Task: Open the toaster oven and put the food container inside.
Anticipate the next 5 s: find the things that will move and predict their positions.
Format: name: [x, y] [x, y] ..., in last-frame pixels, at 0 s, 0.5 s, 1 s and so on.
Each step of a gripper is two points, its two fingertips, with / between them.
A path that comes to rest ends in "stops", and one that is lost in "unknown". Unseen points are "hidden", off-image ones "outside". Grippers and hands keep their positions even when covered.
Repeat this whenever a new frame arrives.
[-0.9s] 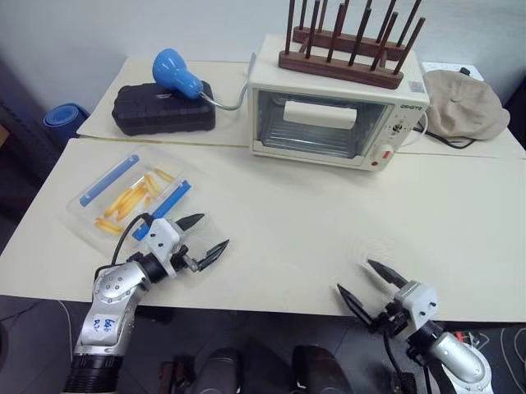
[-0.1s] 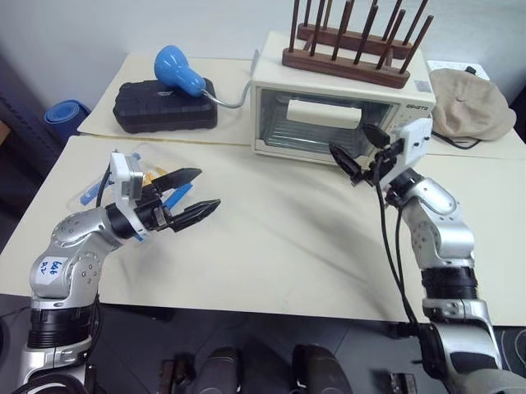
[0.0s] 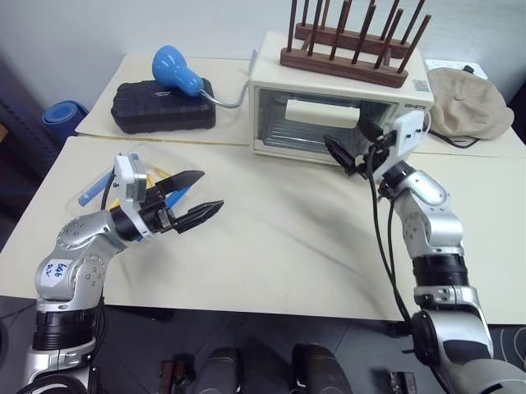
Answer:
clear food container with blue clips and fries: [130, 199] [126, 200] [123, 201] [128, 199] [134, 197] [142, 193] [134, 196] [139, 197] [185, 179] [244, 171] [280, 171]
glass toaster oven door with white handle: [320, 126] [317, 133] [314, 140] [310, 165] [307, 188] [312, 189] [307, 188] [305, 188] [306, 188] [309, 189] [310, 189]
left gripper: [205, 173]/[224, 202] [225, 141]/[237, 158] [246, 108]/[251, 113] [261, 144]/[264, 147] [266, 188]/[268, 190] [107, 231]/[110, 234] [84, 216]/[88, 220] [110, 209]/[112, 213] [146, 178]/[147, 183] [192, 169]/[193, 174] [209, 178]/[210, 182]
right gripper: [324, 135]/[357, 117] [319, 153]/[352, 133] [313, 171]/[347, 149] [342, 205]/[375, 180] [367, 227]/[399, 196] [321, 224]/[343, 184] [297, 219]/[316, 175] [302, 225]/[324, 183] [333, 234]/[360, 198] [344, 239]/[369, 211] [339, 242]/[356, 223]

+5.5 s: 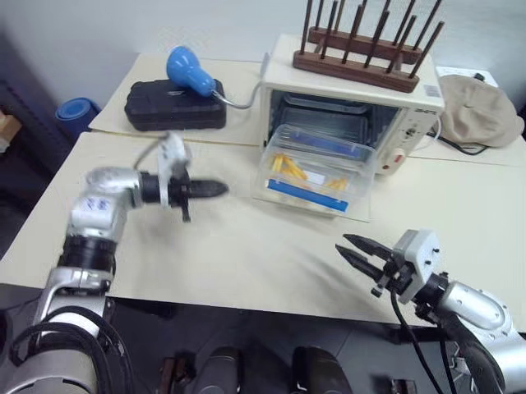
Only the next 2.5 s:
clear food container with blue clips and fries: [316, 171] [315, 149] [316, 127] [312, 126] [309, 126] [316, 125]
glass toaster oven door with white handle: [312, 190] [305, 188] [307, 188] [302, 187] [302, 172] [321, 128]
left gripper: [227, 187]/[228, 190] [280, 178]/[282, 180] [288, 137]/[289, 140] [225, 167]/[233, 190] [213, 167]/[225, 200] [182, 177]/[202, 207]
right gripper: [335, 245]/[343, 235] [334, 187]/[337, 184] [330, 144]/[334, 141] [385, 187]/[388, 185] [350, 198]/[353, 195] [358, 168]/[362, 163]

